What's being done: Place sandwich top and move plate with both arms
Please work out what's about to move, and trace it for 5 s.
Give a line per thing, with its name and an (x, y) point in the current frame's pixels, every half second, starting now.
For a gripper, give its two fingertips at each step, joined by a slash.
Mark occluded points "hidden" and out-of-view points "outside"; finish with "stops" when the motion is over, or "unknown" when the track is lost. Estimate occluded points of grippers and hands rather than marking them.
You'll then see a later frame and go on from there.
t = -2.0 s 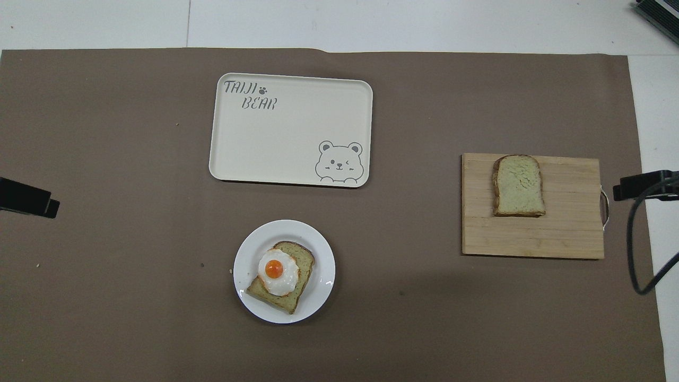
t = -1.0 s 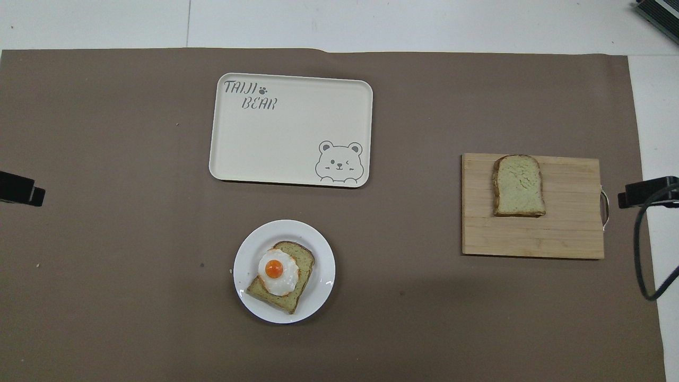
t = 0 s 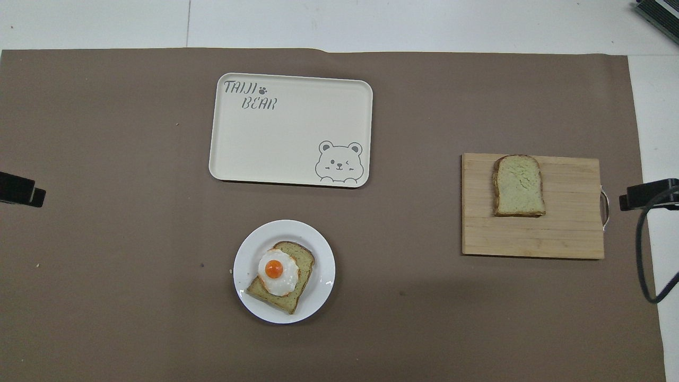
plain bread slice: (519, 186) (519, 186) (519, 186) (519, 186) (519, 186) (519, 186) (519, 186) (519, 186) (518, 185) (516, 185) (508, 195)
robot's right gripper: outside/(626, 203) outside/(623, 197) (670, 171)/(612, 170) (606, 152)/(562, 153) (568, 158)/(532, 161) (555, 174)/(522, 178) (555, 182)/(524, 186) (539, 186)/(529, 187) (536, 186)/(535, 186) (536, 184)/(535, 184) (534, 193)/(532, 193)

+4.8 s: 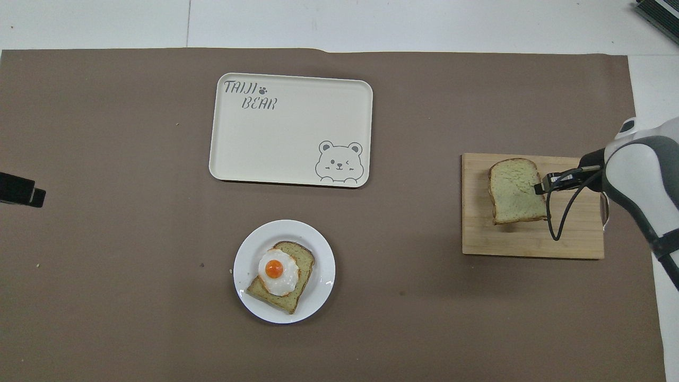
plain bread slice: (516, 191) (490, 204) (438, 214) (373, 220) (309, 238) (289, 262) stops
robot's left gripper: (36, 199)/outside (36, 199)/outside (36, 199)/outside (36, 199)/outside (36, 199)/outside (36, 199)/outside (36, 199)/outside (36, 199)/outside (37, 199)/outside (45, 202)/outside (79, 229)/(20, 221)
robot's right gripper: (538, 189)/(536, 190) (511, 201)/(509, 201) (462, 208)/(460, 209) (396, 217)/(394, 217) (330, 237)/(328, 236) (308, 265)/(306, 265) (307, 265)/(305, 265) (318, 261)/(297, 260) (377, 209)/(337, 210) (427, 187)/(382, 187) (500, 180)/(449, 178)

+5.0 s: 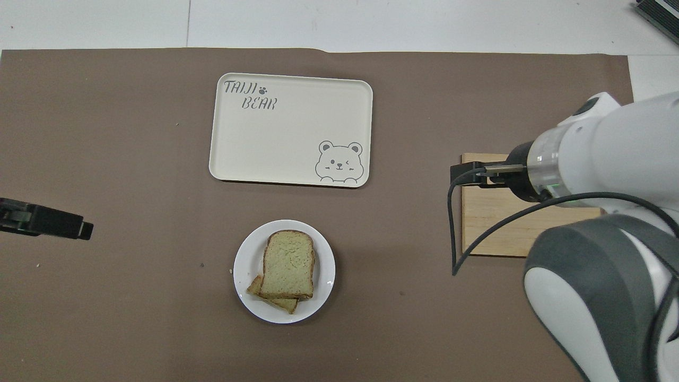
robot's left gripper: (86, 231)/(28, 224) (156, 246)/(112, 242) (208, 256)/(169, 253) (244, 247)/(212, 248) (244, 250)/(221, 250) (249, 263)/(230, 260) (249, 268)/(236, 265) (250, 270)/(237, 267) (251, 273)/(243, 271) (250, 273)/(248, 272) (251, 271)/(249, 270)
robot's right gripper: (508, 180)/(456, 179) (577, 181)/(519, 176) (642, 190)/(582, 185) outside/(635, 196) outside/(626, 193) outside/(631, 188) stops

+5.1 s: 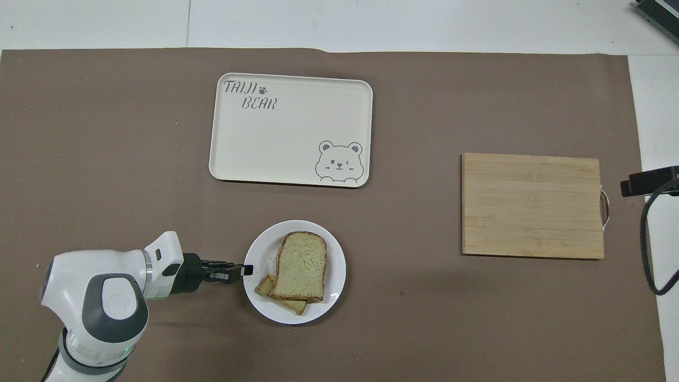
plain bread slice: (300, 267) (301, 242) (273, 187) (271, 133) (294, 125) (301, 121) stops
white round plate: (295, 272) (293, 247) (266, 193) (265, 142) (287, 133) (295, 128) stops
toast with fried egg: (292, 278) (289, 255) (261, 202) (262, 148) (284, 138) (293, 134) stops
robot's left gripper: (252, 267)/(250, 267) (253, 239)/(252, 239) (215, 182)/(214, 182) (217, 132)/(216, 133) (247, 129)/(246, 130) (254, 126)/(253, 127) (255, 130)/(244, 133) (233, 123)/(199, 121) (166, 121)/(118, 108) (80, 154)/(17, 140) (23, 202)/outside

